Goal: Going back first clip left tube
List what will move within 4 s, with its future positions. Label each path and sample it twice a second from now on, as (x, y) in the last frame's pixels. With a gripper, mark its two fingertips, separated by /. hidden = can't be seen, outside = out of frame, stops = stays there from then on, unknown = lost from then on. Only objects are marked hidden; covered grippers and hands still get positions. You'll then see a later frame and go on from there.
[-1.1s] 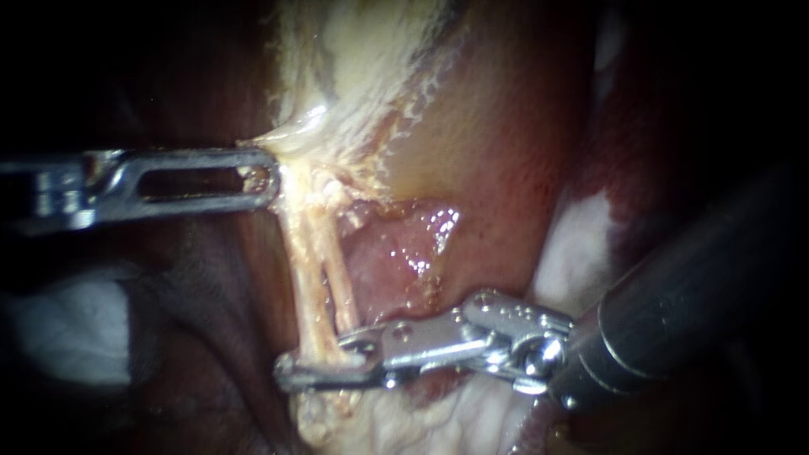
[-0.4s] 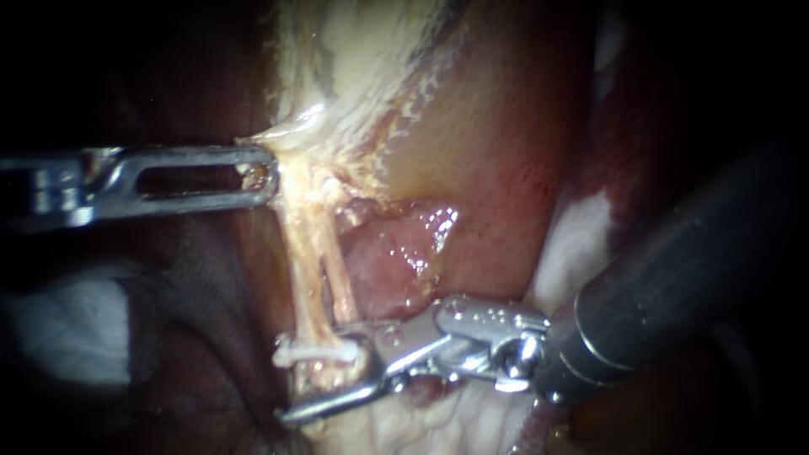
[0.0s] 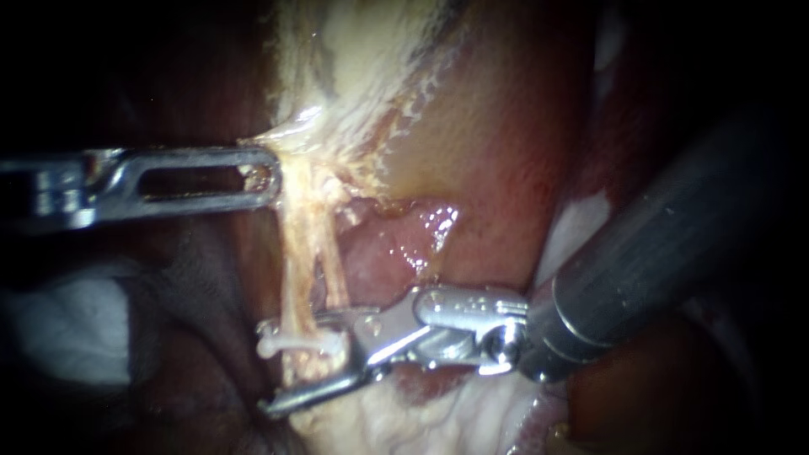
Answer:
white plastic clip: (301, 341) (311, 331) (320, 329) (321, 334) (322, 339) (323, 343) (332, 346) (364, 357) (375, 358)
pale yellow gallbladder: (351, 86) (351, 86) (351, 87) (352, 87) (353, 87) (354, 87) (361, 89) (388, 92) (399, 94)
thick pale tube: (297, 281) (305, 276) (308, 273) (310, 276) (312, 278) (314, 281) (330, 286) (380, 299) (396, 301)
thin pinkish tube: (331, 270) (338, 262) (339, 257) (341, 265) (342, 274) (345, 282) (349, 288) (355, 296) (367, 297)
left gripper: (279, 178)/(274, 168) (279, 178)/(274, 168) (278, 179)/(273, 169) (278, 180)/(273, 170) (278, 180)/(273, 170) (279, 181)/(274, 171) (300, 188)/(294, 178) (376, 212)/(369, 203) (398, 210)/(391, 201)
right gripper: (262, 329)/(262, 408) (273, 311)/(276, 393) (277, 302)/(282, 383) (316, 297)/(325, 381) (355, 291)/(368, 378) (407, 276)/(422, 367) (492, 232)/(506, 330) (505, 229)/(518, 329) (503, 230)/(517, 329)

